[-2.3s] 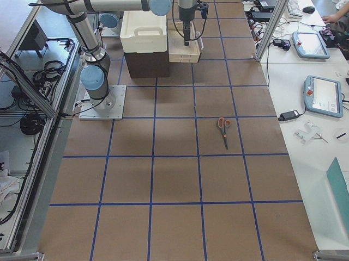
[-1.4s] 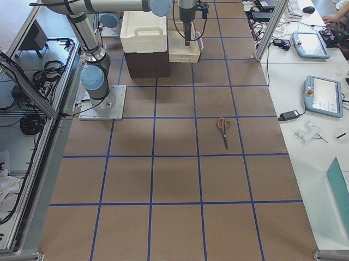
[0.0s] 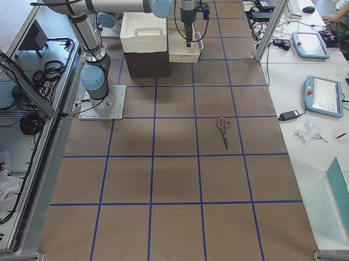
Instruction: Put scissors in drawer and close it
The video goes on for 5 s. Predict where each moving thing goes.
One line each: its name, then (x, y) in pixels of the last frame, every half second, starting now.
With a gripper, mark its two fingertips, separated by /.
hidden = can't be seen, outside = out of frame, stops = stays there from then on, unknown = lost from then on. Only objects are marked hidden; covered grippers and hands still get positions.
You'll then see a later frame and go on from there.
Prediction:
robot's left gripper: outside/(198, 5) outside/(198, 3) outside/(193, 2) outside outside outside outside stops
robot's right gripper: (188, 36)/(189, 47) (195, 55)/(205, 65) (205, 78)/(220, 84) (210, 100)/(226, 104) (209, 116)/(225, 118) (212, 121)/(228, 121) (215, 126)/(231, 124) (216, 129)/(231, 127) (215, 131)/(230, 129) (215, 132)/(230, 130) (216, 133)/(227, 132)

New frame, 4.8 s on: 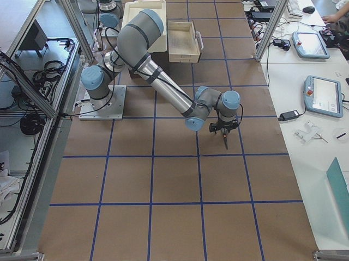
orange-handled scissors: (224, 129) (223, 130) (224, 126) (224, 109) (223, 89) (221, 70) (206, 49) (194, 33) (191, 33) (188, 34) (186, 35)
robot's right gripper: (215, 133)/(229, 131) (219, 134)/(225, 133) (222, 130)/(225, 130) (225, 127)/(227, 126) (227, 105)/(229, 105) (220, 74)/(222, 74) (205, 47)/(207, 47) (190, 35)/(192, 35) (182, 32)/(184, 32) (183, 35)/(185, 35) (185, 37)/(187, 37)

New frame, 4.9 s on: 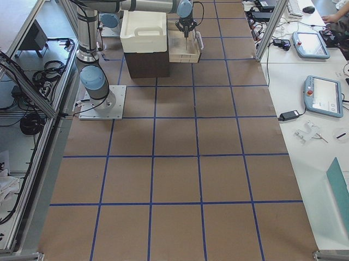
orange-handled scissors: (186, 34) (188, 36) (190, 38) stops
robot's left gripper: outside outside outside outside outside outside (201, 5)/(203, 11) (208, 18)/(210, 26) (210, 33)/(211, 41) (208, 41)/(210, 49) (203, 43)/(204, 52)
robot's right gripper: (185, 36)/(187, 36) (187, 37)/(189, 37) (184, 33)/(193, 33) (184, 25)/(195, 29) (187, 26)/(194, 34) (189, 34)/(191, 44) (190, 36)/(190, 46) (191, 37)/(191, 47) (190, 34)/(191, 45) stops

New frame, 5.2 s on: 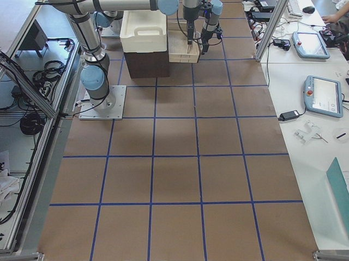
orange-handled scissors: (190, 40) (188, 40) (185, 40) (181, 40) (177, 40) (172, 39) hidden hidden hidden hidden hidden
wooden drawer with white handle: (183, 42) (180, 42) (177, 42) (174, 42) (169, 42) (163, 42) (158, 42) stops
robot's left gripper: (201, 44)/(203, 53) (199, 42)/(200, 51) (197, 38)/(198, 47) (192, 33)/(194, 42) (187, 33)/(188, 43) (182, 32)/(182, 41) (177, 33)/(177, 42) (175, 32)/(175, 42) (182, 29)/(183, 38) (188, 13)/(190, 21) outside/(185, 7)

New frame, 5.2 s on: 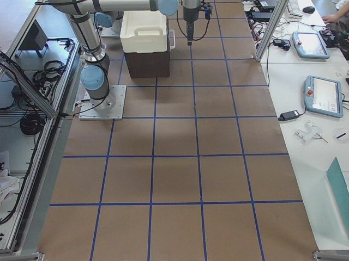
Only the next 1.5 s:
robot's left gripper: outside/(182, 5) outside outside outside

